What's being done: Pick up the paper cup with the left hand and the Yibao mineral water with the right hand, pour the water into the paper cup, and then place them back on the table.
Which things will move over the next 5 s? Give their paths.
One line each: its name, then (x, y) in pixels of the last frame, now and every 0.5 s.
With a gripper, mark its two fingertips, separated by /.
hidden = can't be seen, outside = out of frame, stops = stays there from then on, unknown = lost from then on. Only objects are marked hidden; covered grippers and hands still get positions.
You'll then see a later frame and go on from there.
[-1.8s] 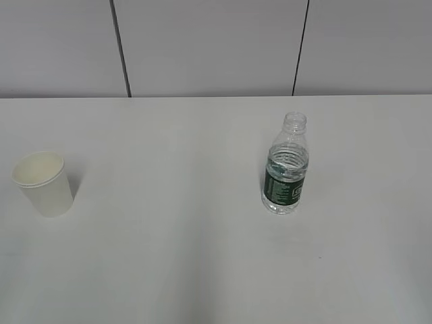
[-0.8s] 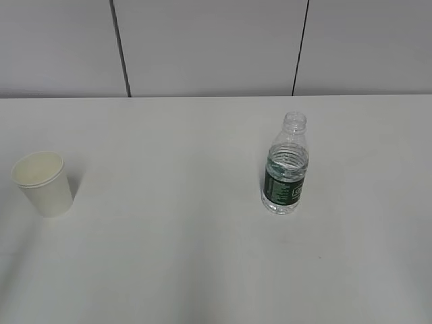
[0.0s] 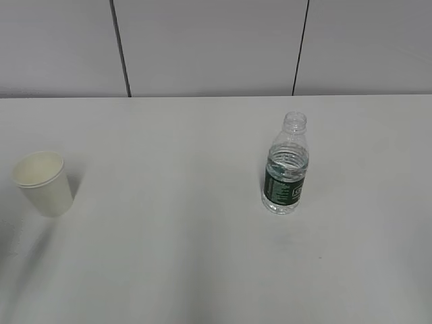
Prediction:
white paper cup: (44, 184) (44, 184) (44, 184) (44, 184) (44, 183) (45, 182) (46, 181) (71, 155) (109, 138) (129, 141) (129, 142)
robot's left gripper: outside outside/(25, 197) (6, 196)/(44, 198) (15, 198)/(53, 202) (28, 194)/(65, 197) (31, 185)/(66, 187) (42, 185)/(65, 188) (65, 148)/(88, 154) (122, 136)/(142, 144) (128, 141)/(148, 150) (128, 142)/(148, 151)

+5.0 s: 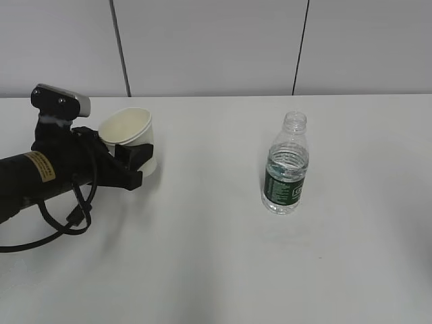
white paper cup: (129, 142) (129, 142) (129, 143) (129, 144) (130, 145) (131, 146) (135, 151) (139, 155) (142, 159) (147, 164) (152, 170)
clear water bottle with green label: (286, 165) (286, 165) (286, 165) (286, 165) (285, 165) (283, 165) (281, 163) (279, 158) (269, 146) (240, 133) (211, 120)
robot's left gripper: (128, 142)/(148, 151) (129, 143)/(148, 151) (129, 143)/(148, 151) (128, 144)/(148, 152) (129, 145)/(149, 154) (130, 146)/(150, 155) (131, 146)/(150, 155) (139, 153)/(157, 164) (145, 160)/(162, 171) (152, 168)/(168, 182) (153, 168)/(169, 181)
robot's right gripper: outside outside (378, 166)/(415, 153) (318, 188)/(350, 173) (286, 182)/(317, 167) (264, 181)/(291, 165) (257, 171)/(279, 160) (258, 170)/(279, 158) (251, 156)/(271, 143) (211, 133)/(229, 116) (190, 122)/(206, 101)

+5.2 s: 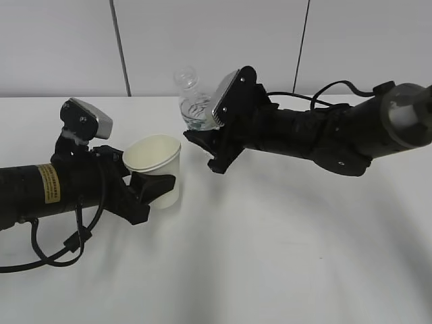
white paper cup: (154, 171) (156, 177) (163, 190) (161, 189) (160, 188) (160, 188) (161, 192) (163, 195) stops
clear water bottle with green label: (201, 116) (205, 128) (207, 131) (207, 127) (207, 122) stops
robot's left gripper: (154, 168)/(169, 181) (155, 173)/(170, 188) (161, 185)/(175, 201) (159, 185)/(174, 201) (158, 184)/(173, 200) (158, 184)/(173, 200) (160, 187)/(174, 203) (161, 189)/(175, 207) stops
robot's right gripper: (190, 130)/(204, 107) (193, 143)/(202, 115) (197, 142)/(201, 113) (199, 136)/(200, 107) (202, 128)/(202, 100) (204, 126)/(202, 98) (206, 124)/(203, 97) stops

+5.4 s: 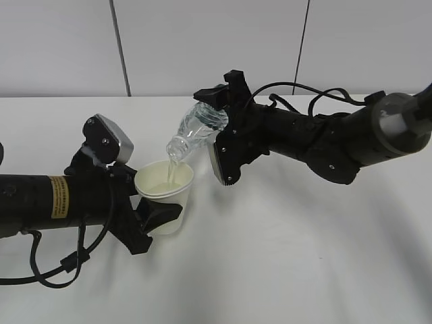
white paper cup: (164, 197) (161, 191) (148, 176) (129, 156) (121, 152) (121, 149) stops
clear water bottle with green label: (205, 121) (206, 111) (214, 105) (230, 105) (263, 116) (274, 119) (276, 118) (282, 126) stops
robot's left gripper: (162, 191)/(175, 209) (161, 188)/(175, 206) (153, 176)/(169, 189) (124, 153)/(144, 162) (112, 152)/(131, 158) (119, 150)/(141, 157) (101, 155)/(130, 163) (64, 109)/(100, 120) (52, 104)/(89, 115) (52, 106)/(89, 118) (51, 144)/(89, 153)
robot's right gripper: (206, 121)/(201, 95) (203, 120)/(202, 92) (195, 109)/(209, 83) (217, 120)/(238, 104) (251, 132)/(276, 123) (254, 128)/(279, 121) (257, 127)/(282, 121) (263, 136)/(288, 132) (260, 135)/(293, 130) (265, 161)/(298, 155) (273, 161)/(306, 154)

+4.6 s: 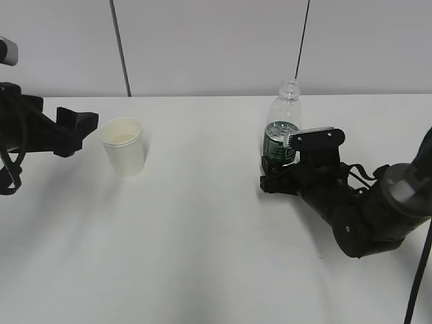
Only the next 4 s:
robot's left gripper: (51, 108)/(89, 119) (46, 155)/(84, 164) (5, 228)/(37, 239) outside outside stops
robot's right gripper: (266, 163)/(299, 158) (275, 164)/(308, 156) (344, 219)/(381, 201) outside outside stops

